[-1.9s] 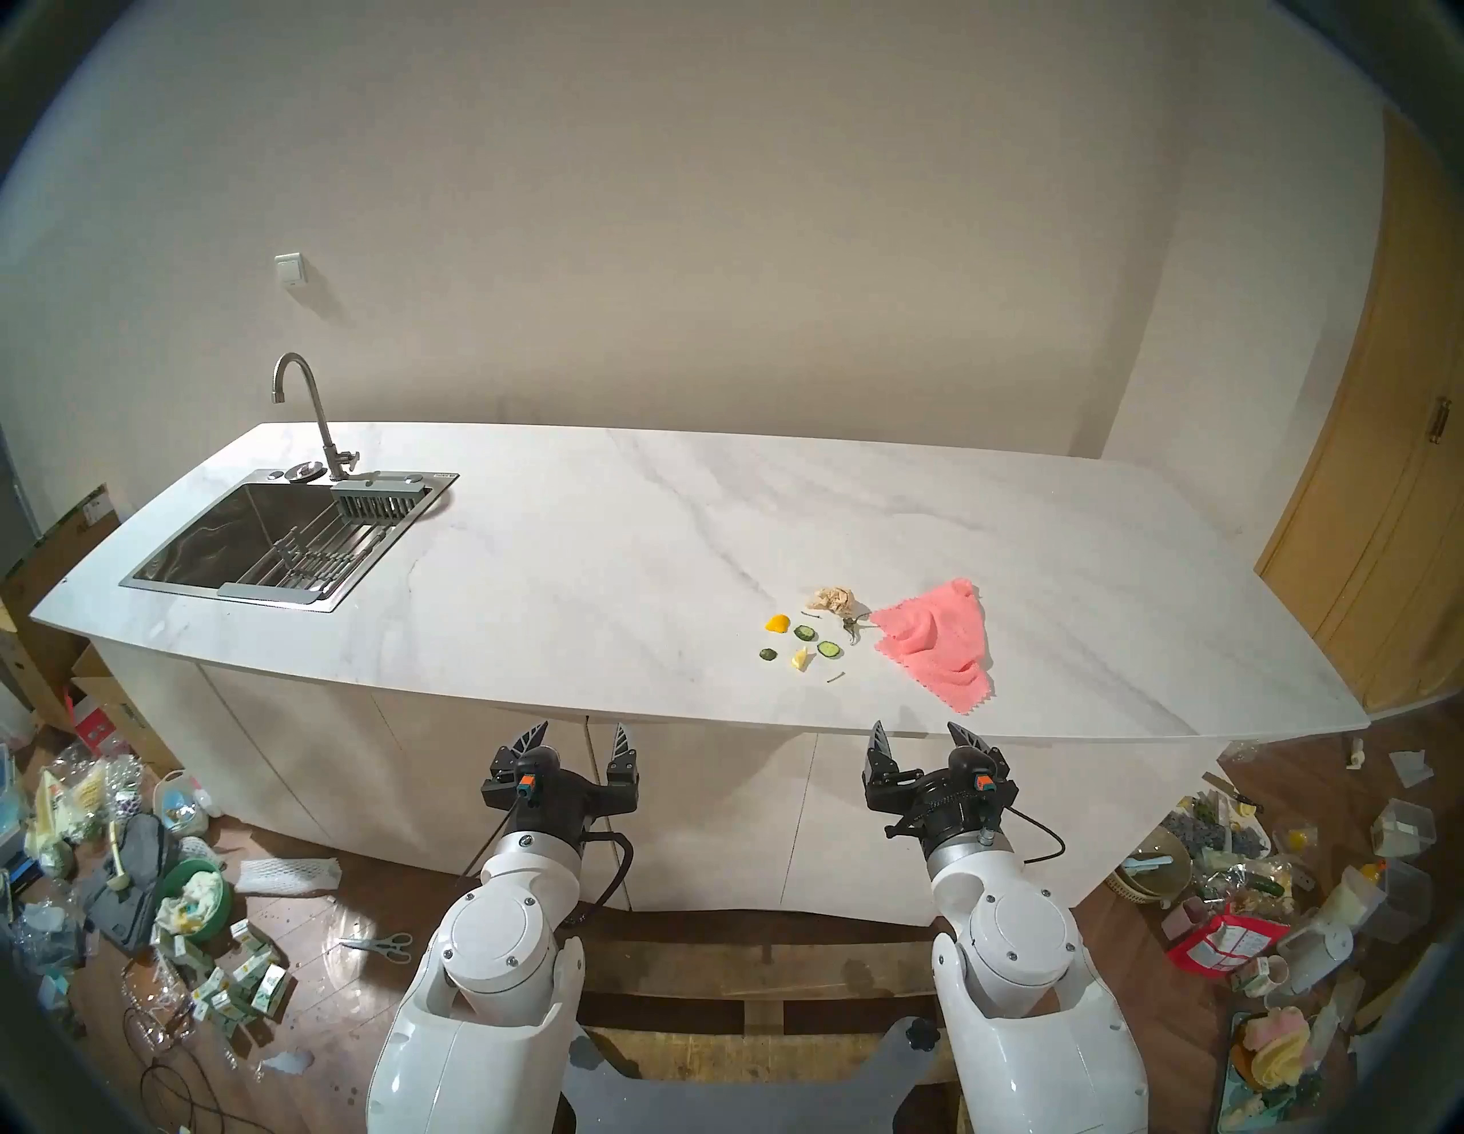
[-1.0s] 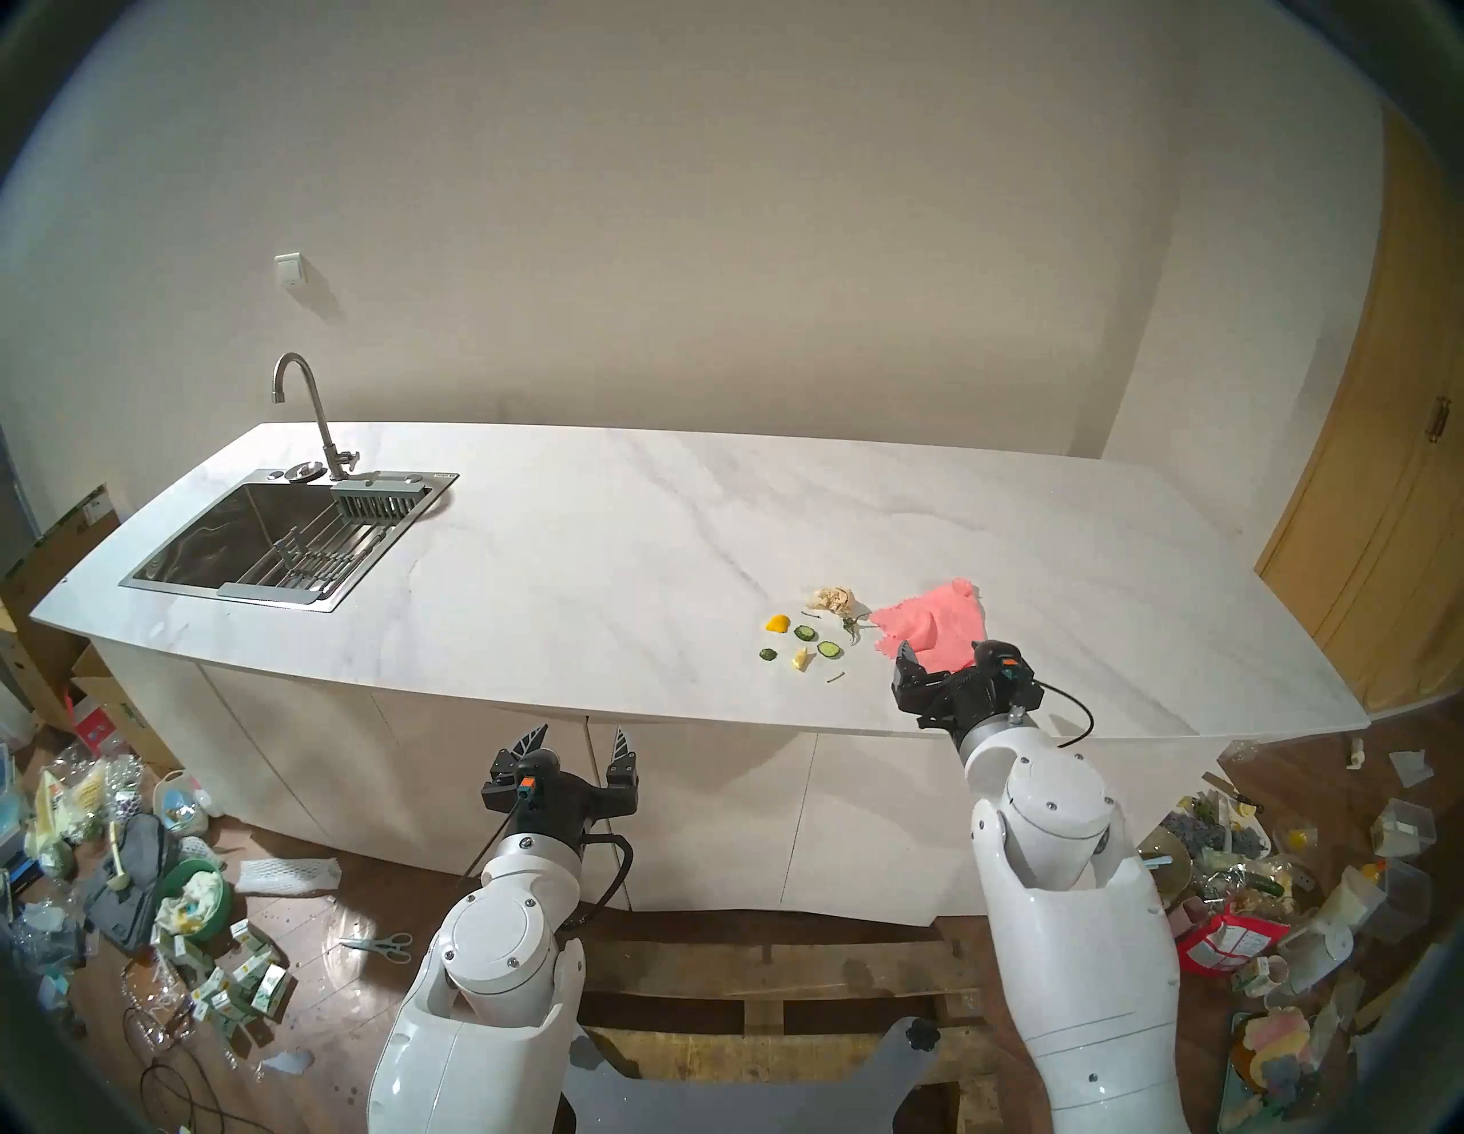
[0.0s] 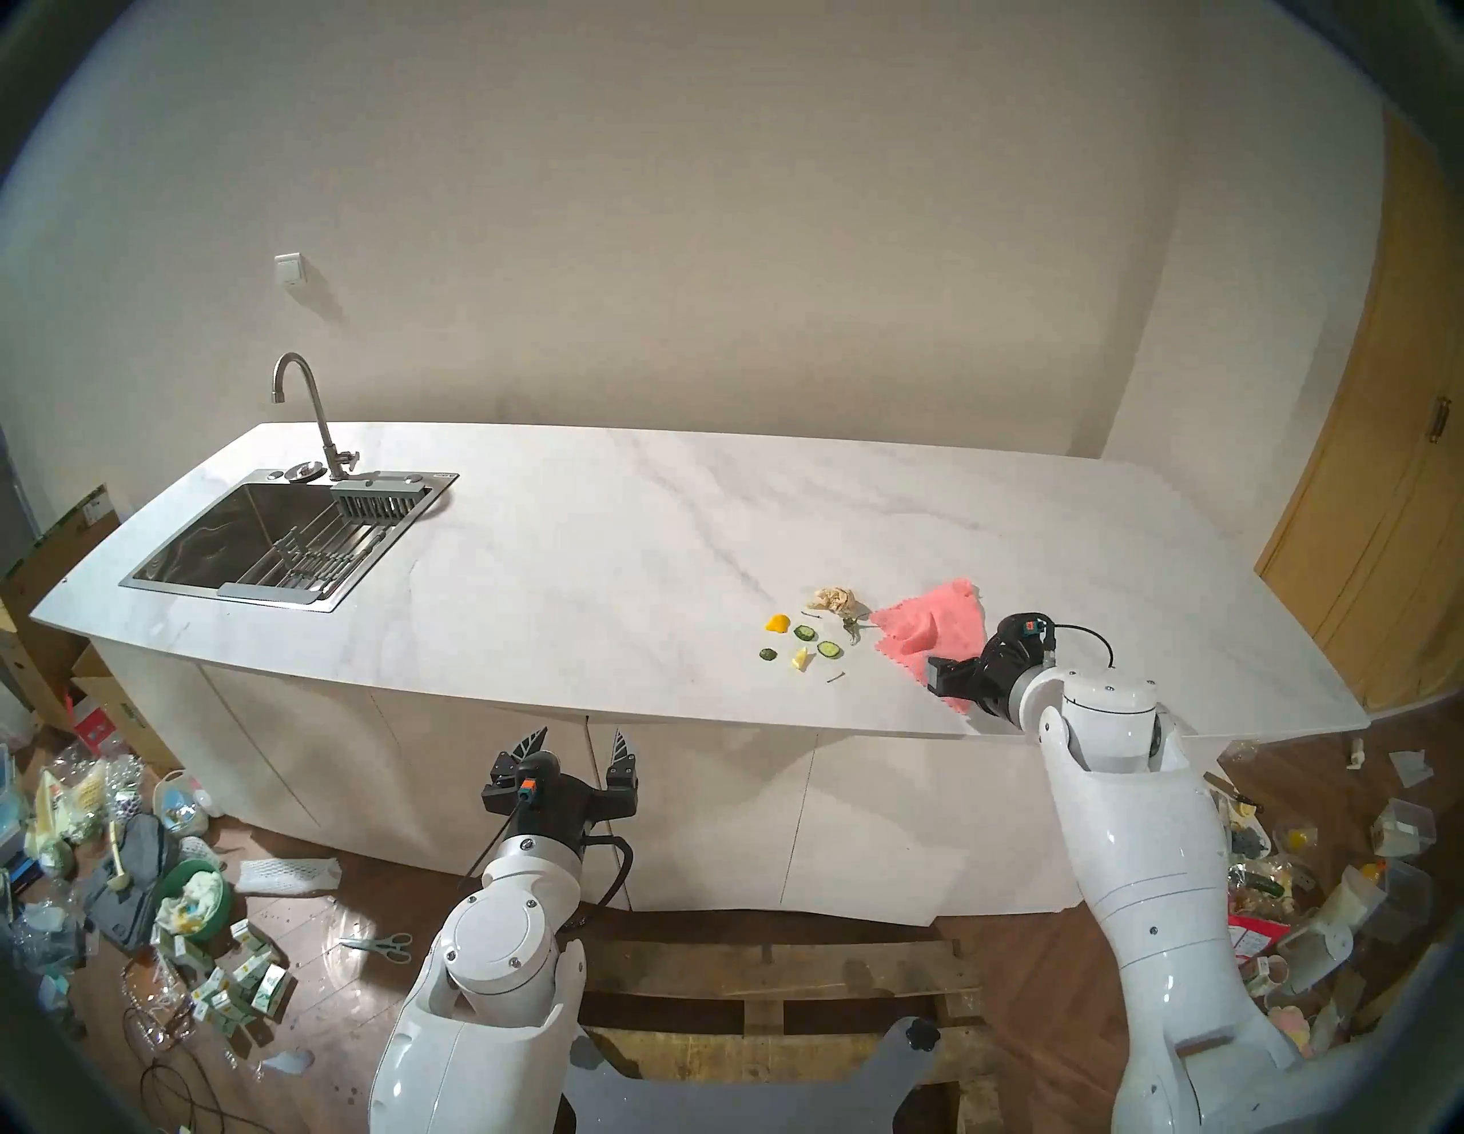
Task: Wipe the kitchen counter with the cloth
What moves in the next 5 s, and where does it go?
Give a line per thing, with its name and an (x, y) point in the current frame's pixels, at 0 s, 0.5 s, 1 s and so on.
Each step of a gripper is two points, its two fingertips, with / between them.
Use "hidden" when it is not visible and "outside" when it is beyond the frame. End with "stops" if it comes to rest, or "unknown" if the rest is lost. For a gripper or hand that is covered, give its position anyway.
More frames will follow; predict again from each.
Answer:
pink cloth: (938, 640) (934, 637) (935, 630) (939, 629) (940, 629) (934, 621) (937, 620) (976, 622) (959, 622) (943, 622) (931, 626)
robot's right gripper: (979, 661)/(925, 665) (962, 662)/(910, 669) (966, 649)/(917, 664) (974, 641)/(931, 665) (981, 637)/(942, 663) (955, 642)/(949, 646) (944, 644)/(943, 645) (1009, 619)/(1007, 620) (987, 601)/(985, 603) (953, 568)/(952, 571) (935, 604)/(934, 607)

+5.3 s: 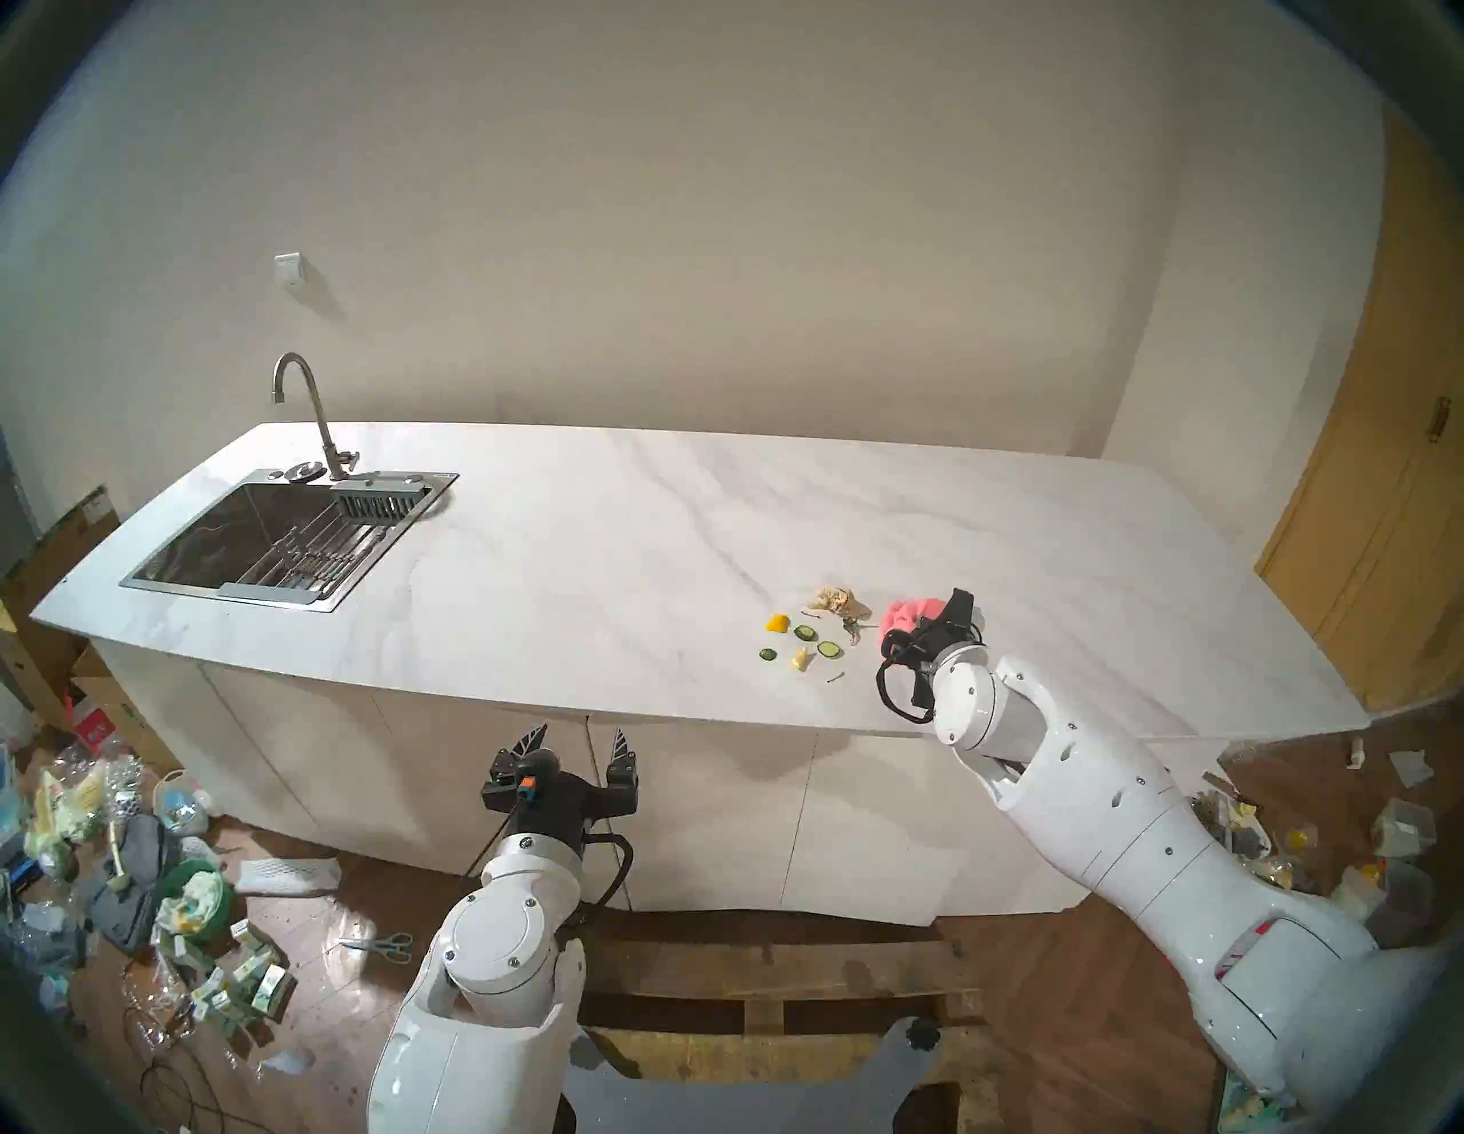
pink cloth: (929, 633) (910, 627) (867, 622) (799, 623) (763, 621) (766, 612) (791, 604) (827, 594) (872, 590) (910, 608) (931, 639)
crumpled beige food scrap: (835, 604) (833, 602) (805, 597) (753, 593) (727, 590) stops
yellow-orange peel piece: (778, 624) (778, 624) (768, 624) (753, 624) hidden (727, 613) stops
cucumber slice: (805, 633) (805, 633) (805, 633) hidden hidden (750, 652) stops
green vegetable stem: (851, 626) (851, 626) hidden hidden hidden (709, 620) stops
robot's right gripper: (915, 626)/(915, 629) (883, 626)/(882, 628) (836, 619)/(835, 621) (753, 630)/(752, 632) (712, 628)/(711, 630) (751, 595)/(750, 597) (785, 593)/(785, 596) (837, 538)/(836, 540) (886, 551)/(885, 553) (921, 575)/(920, 577) (947, 611)/(946, 613)

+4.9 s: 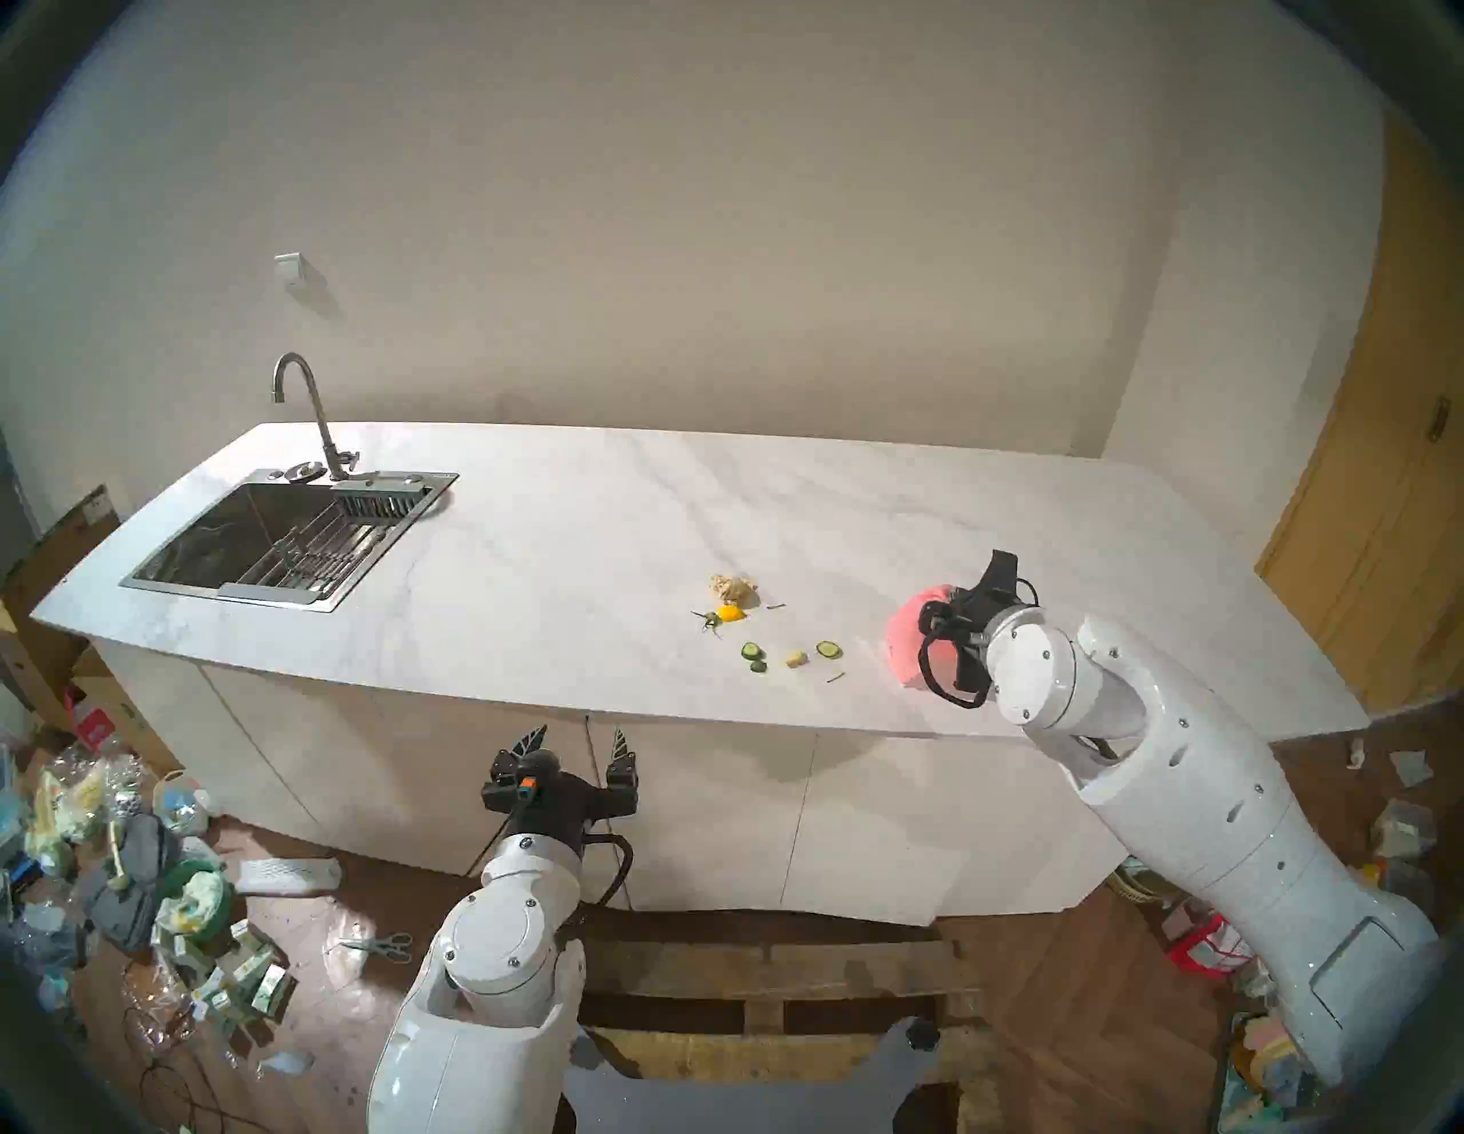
pink cloth: (931, 636) (933, 653) (911, 673) (886, 677) (854, 675) (810, 665) (766, 647) (755, 624) (782, 594) (833, 594) (823, 642)
cucumber slice: (830, 649) (830, 649) (830, 649) (828, 648) (826, 647) hidden hidden hidden hidden (771, 610) (771, 610)
small pale yellow scrap: (796, 661) (796, 661) (796, 661) (796, 661) (796, 661) hidden hidden hidden (734, 626) stops
robot's right gripper: (945, 601)/(944, 603) (954, 623)/(953, 625) (916, 646)/(915, 648) (886, 647)/(885, 649) (828, 666)/(828, 669) (790, 661)/(789, 663) (740, 628)/(739, 630) (732, 586)/(731, 588) (781, 530)/(780, 532) (836, 558)/(835, 560) (821, 614)/(820, 616)

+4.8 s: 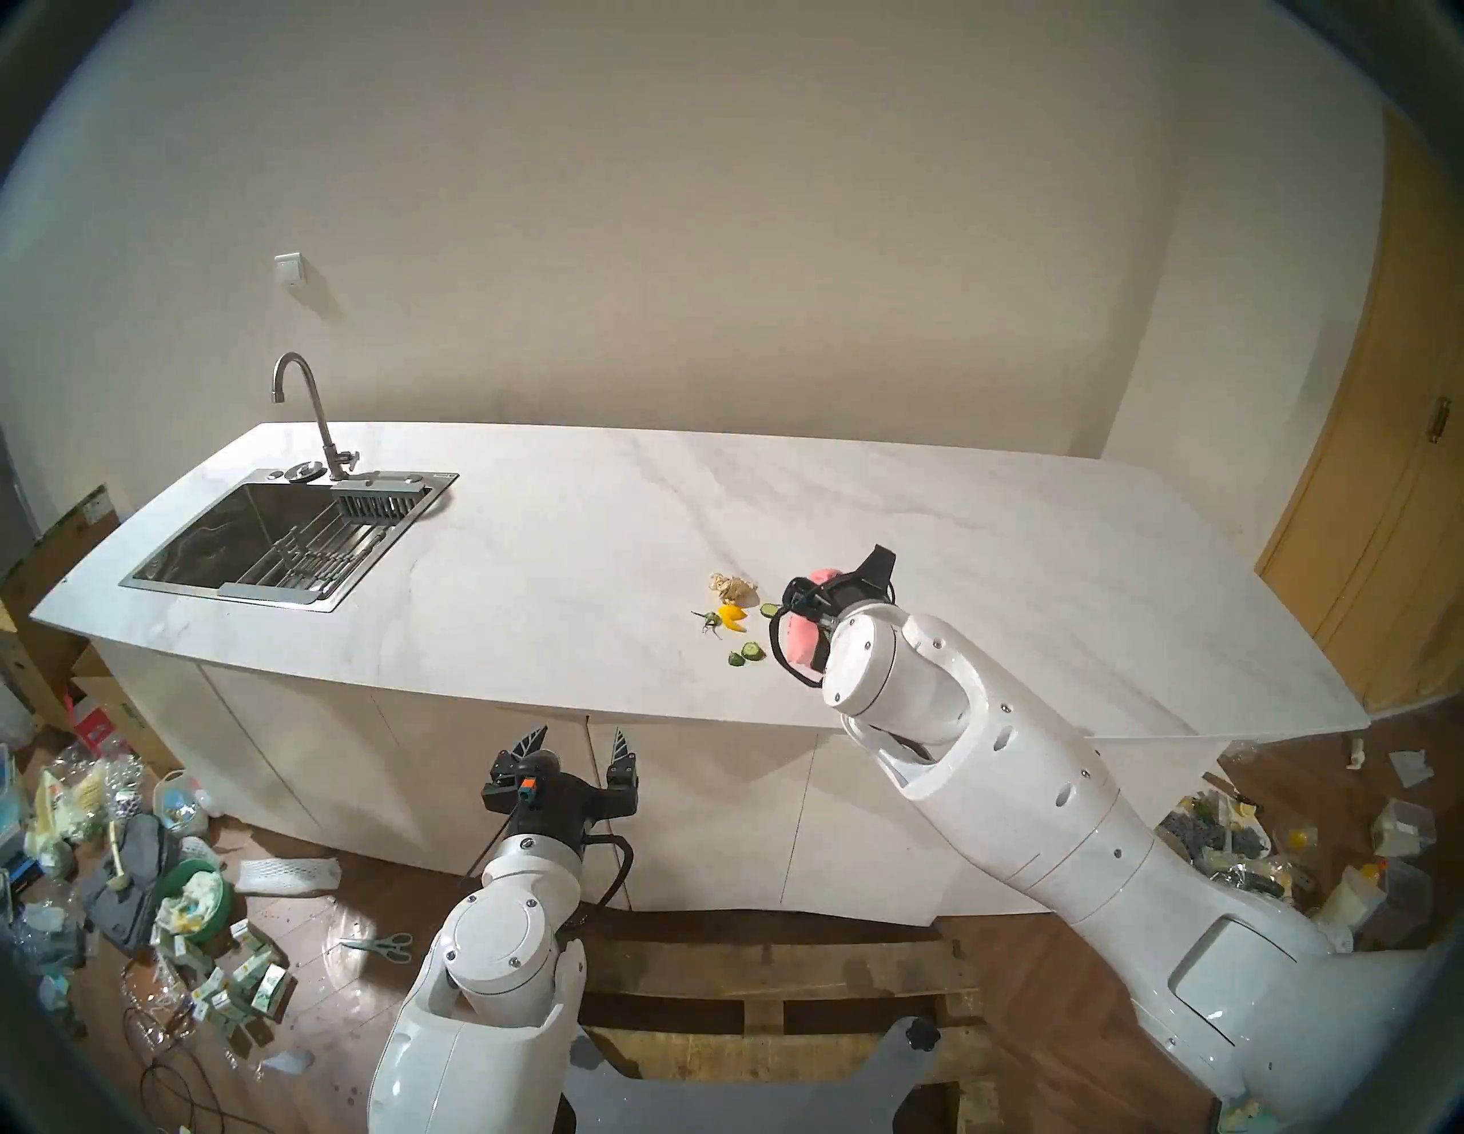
pink cloth: (826, 622) (819, 672) (810, 677) (773, 671) (746, 661) (732, 643) (718, 619) (747, 573) (780, 573) (799, 597) (784, 605)
small pale yellow scrap: (734, 626) (734, 626) (734, 626) hidden hidden hidden hidden (711, 592) (711, 592) (711, 592) hidden
green vegetable stem: (709, 620) (709, 620) (709, 620) (709, 620) (709, 620) hidden hidden (700, 588) stops
robot's right gripper: (830, 589)/(828, 591) (808, 648)/(807, 650) (780, 682)/(779, 684) (739, 661)/(738, 663) (724, 640)/(723, 642) (717, 622)/(716, 624) (697, 593)/(696, 595) (750, 521)/(748, 523) (785, 528)/(784, 530) (818, 604)/(817, 606) (761, 607)/(760, 609)

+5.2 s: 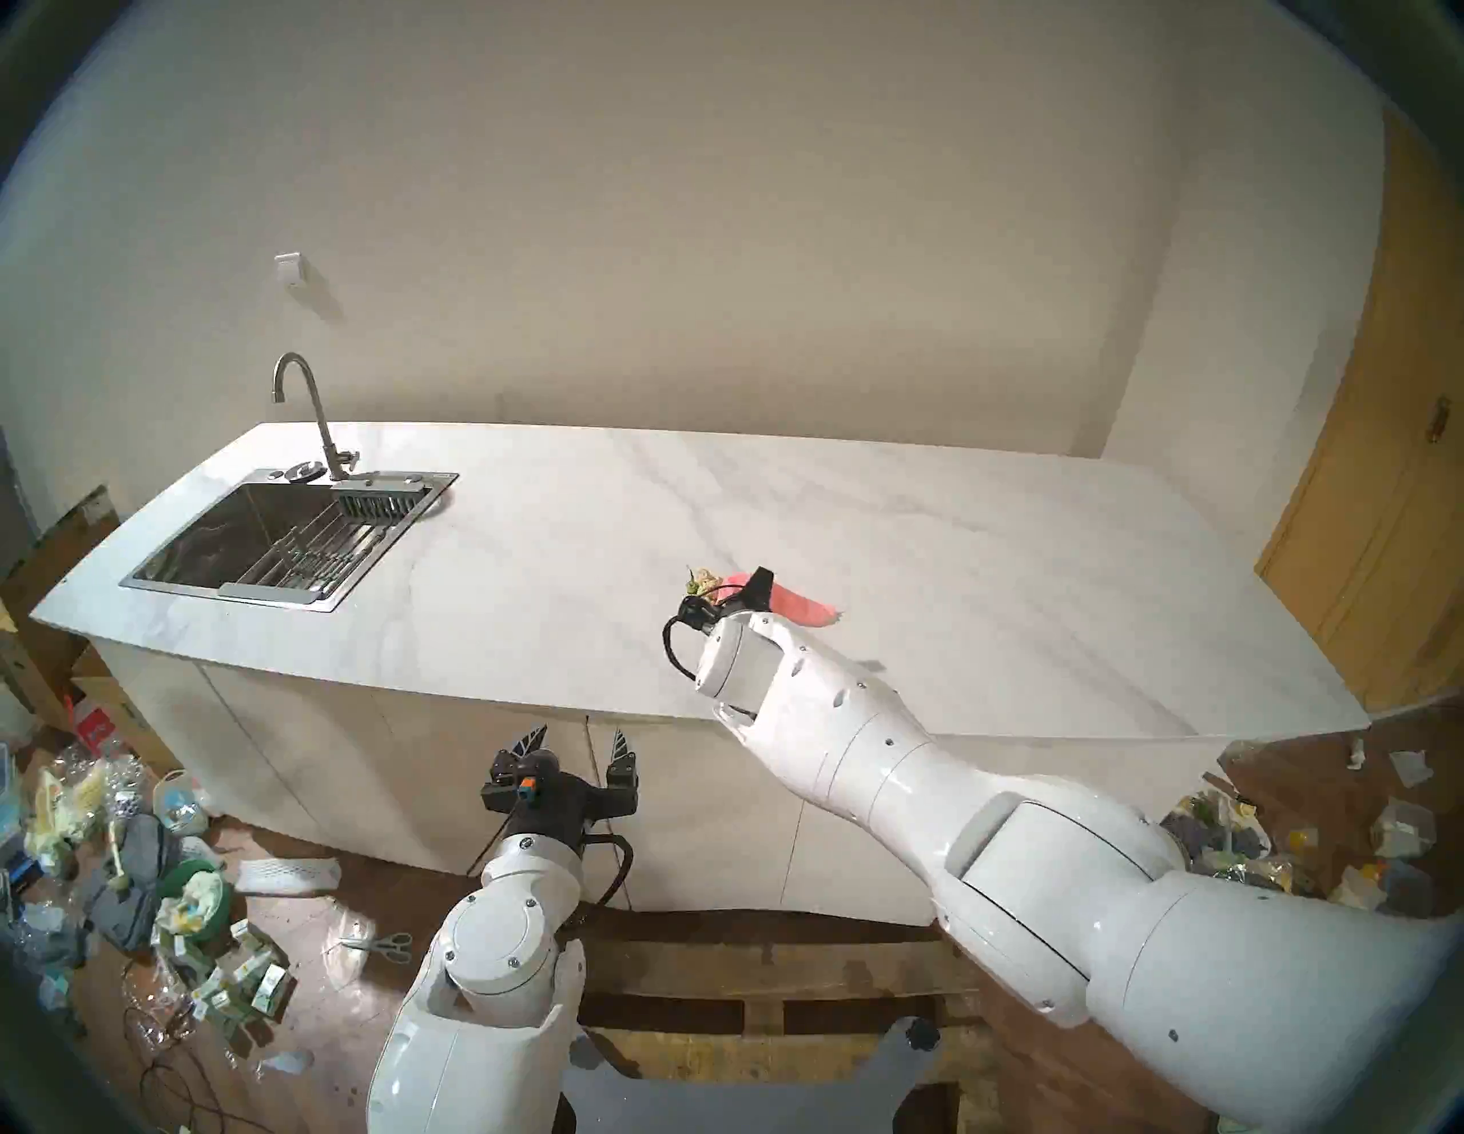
pink cloth: (769, 608) (721, 610) (715, 594) (721, 577) (721, 580) (721, 583) (732, 578) (771, 569) (804, 582) (808, 607) (801, 630)
crumpled beige food scrap: (707, 585) (676, 586) (668, 588) stops
robot's right gripper: (735, 611)/(734, 613) (669, 619)/(668, 621) (691, 572)/(690, 574) (706, 526)/(705, 528) (712, 510)/(711, 512) (702, 559)/(702, 561) (723, 537)/(722, 539) (770, 535)/(769, 537) (819, 547)/(818, 549) (812, 588)/(811, 590) (776, 625)/(775, 628)

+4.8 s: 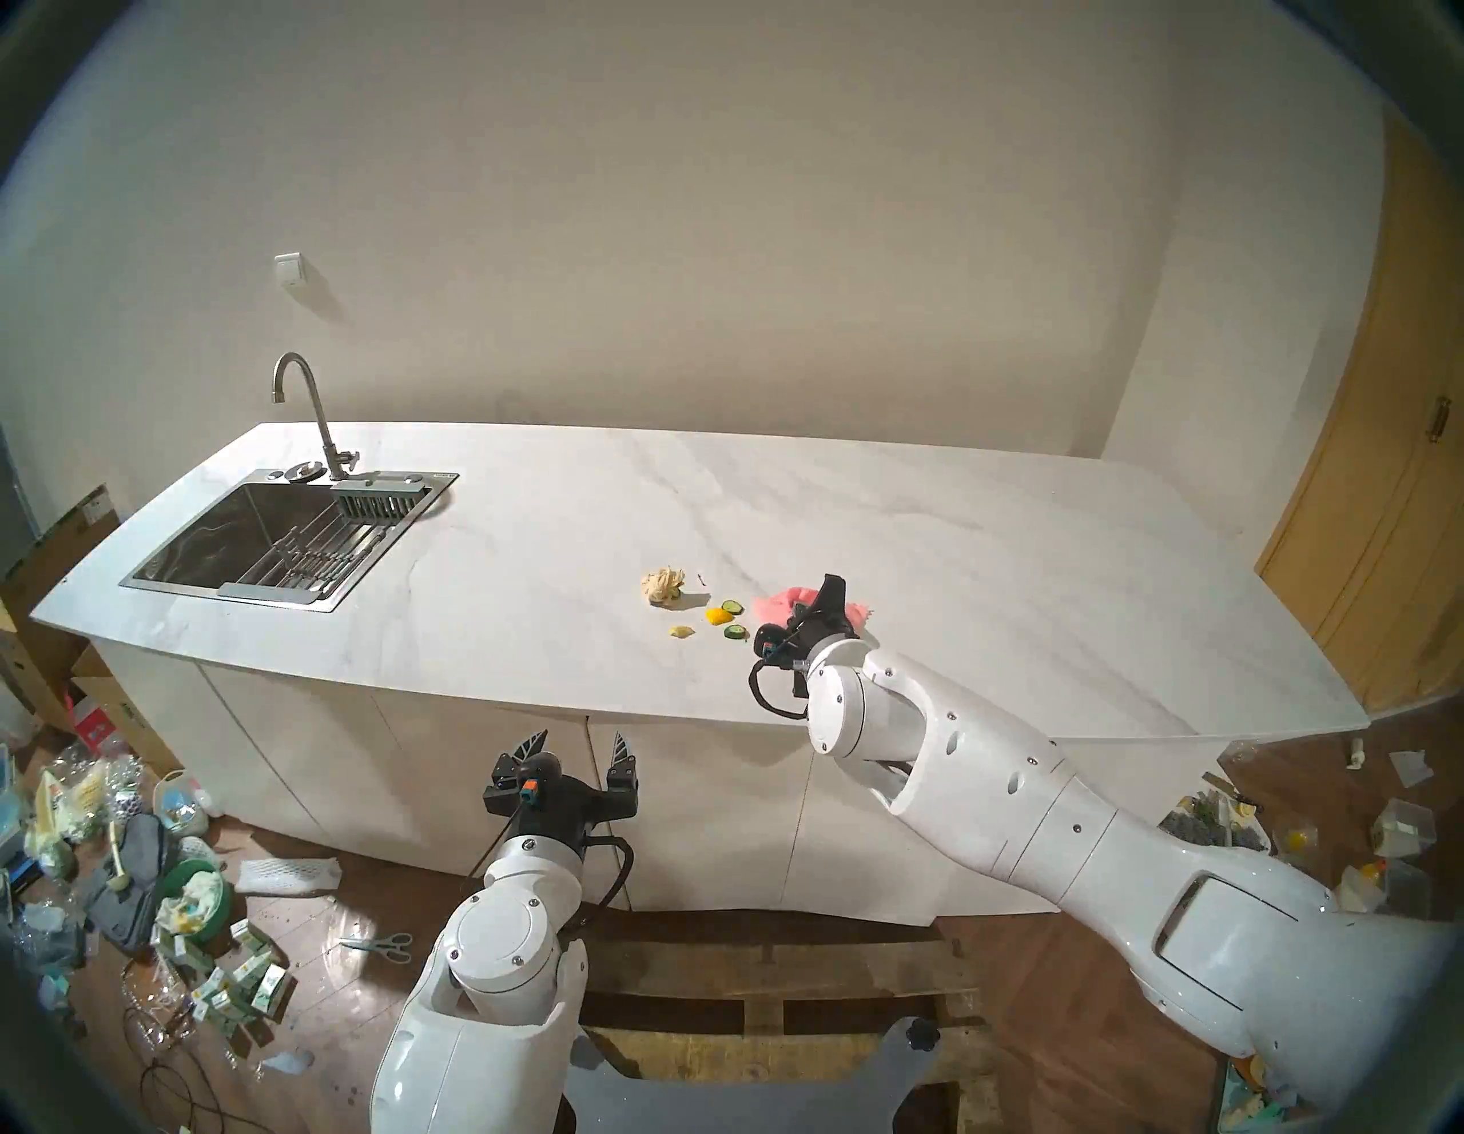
pink cloth: (810, 622) (788, 642) (775, 655) (771, 649) (741, 638) (691, 624) (682, 607) (697, 588) (750, 570) (777, 604) (777, 630)
crumpled beige food scrap: (663, 588) (663, 588) (663, 588) (663, 588) (663, 588) (656, 585) (641, 584) (620, 587) (604, 592) stops
robot's right gripper: (792, 612)/(791, 614) (762, 631)/(761, 633) (759, 658)/(758, 660) (754, 651)/(754, 653) (704, 624)/(704, 626) (673, 611)/(673, 613) (663, 584)/(663, 587) (672, 549)/(672, 552) (747, 524)/(747, 526) (781, 587)/(781, 589) (790, 630)/(790, 632)

